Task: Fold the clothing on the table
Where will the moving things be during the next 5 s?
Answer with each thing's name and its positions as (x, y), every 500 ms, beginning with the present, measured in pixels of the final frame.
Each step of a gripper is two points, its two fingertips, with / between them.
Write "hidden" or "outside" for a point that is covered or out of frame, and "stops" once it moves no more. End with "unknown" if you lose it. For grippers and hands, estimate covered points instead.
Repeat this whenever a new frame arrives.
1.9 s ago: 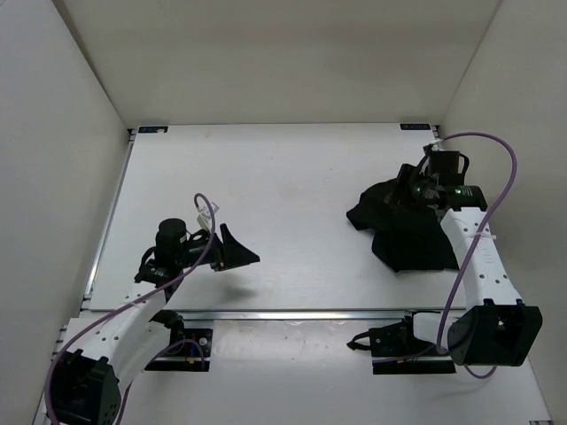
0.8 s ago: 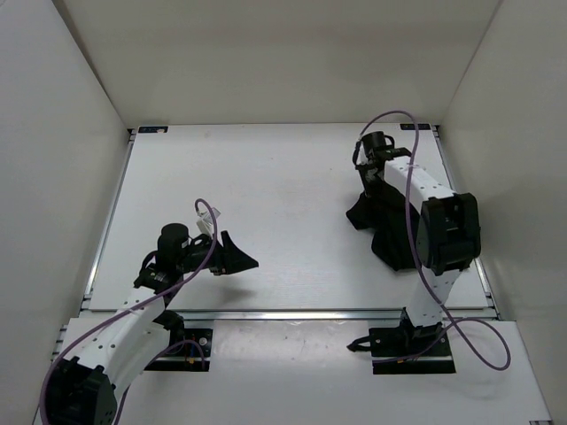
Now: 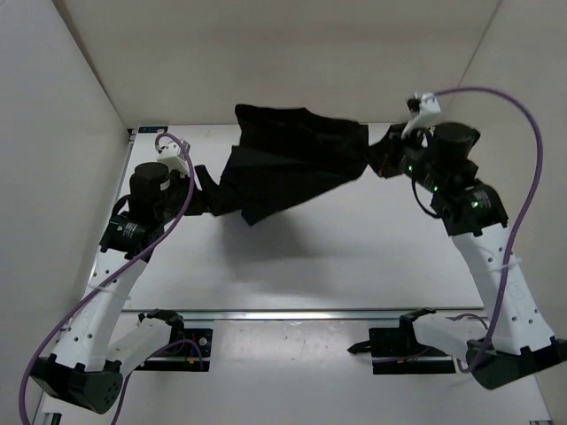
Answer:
black pleated skirt: (288, 159) (298, 262) (299, 264) (299, 264) (298, 261) (294, 241) (310, 200) (310, 149) (305, 191) (304, 203) (304, 203)
robot's left gripper: (207, 195)/(228, 193) (227, 214)/(249, 215) (290, 259)/(309, 260) (306, 262)/(326, 258) (308, 252)/(308, 252) (273, 192)/(273, 192) (245, 177)/(245, 177) (239, 105)/(239, 105) (241, 262)/(246, 249) (238, 253)/(252, 242) (253, 250)/(260, 246)
robot's right gripper: (360, 153)/(360, 153) (372, 237)/(372, 237) (376, 245)/(376, 245) (375, 249)/(375, 249) (374, 247)/(374, 247) (375, 219)/(375, 219) (386, 181)/(386, 181) (372, 110)/(372, 110) (355, 239)/(366, 241) (353, 255)/(367, 262) (347, 258)/(354, 261)

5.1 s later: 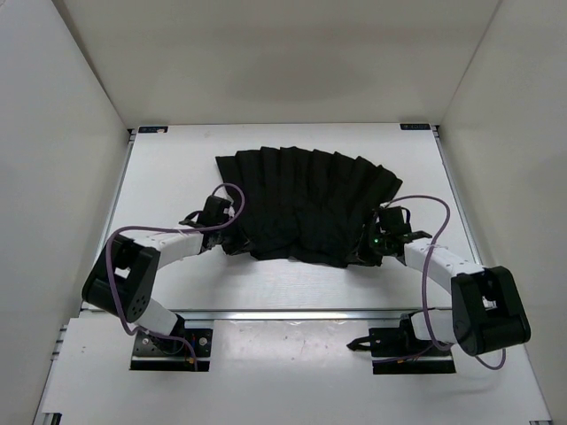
black pleated skirt: (304, 203) (301, 216) (298, 236) (301, 219) (303, 210) (302, 207) (311, 206) (302, 207) (290, 214) (284, 218) (282, 219)
robot's left gripper: (254, 248)/(255, 247) (241, 258)/(241, 258) (239, 274)/(239, 274) (239, 217)/(239, 217) (226, 183)/(233, 172) (223, 242)/(234, 232) (260, 229)/(260, 229) (272, 238)/(272, 238) (267, 241)/(267, 241) (267, 244)/(268, 243) (261, 249)/(266, 244)
robot's right gripper: (347, 259)/(348, 260) (361, 259)/(361, 259) (362, 283)/(362, 283) (362, 217)/(362, 217) (368, 187)/(382, 195) (356, 225)/(366, 237) (381, 217)/(381, 217) (331, 185)/(331, 185) (281, 221)/(281, 221) (262, 229)/(262, 229) (256, 227)/(264, 225)

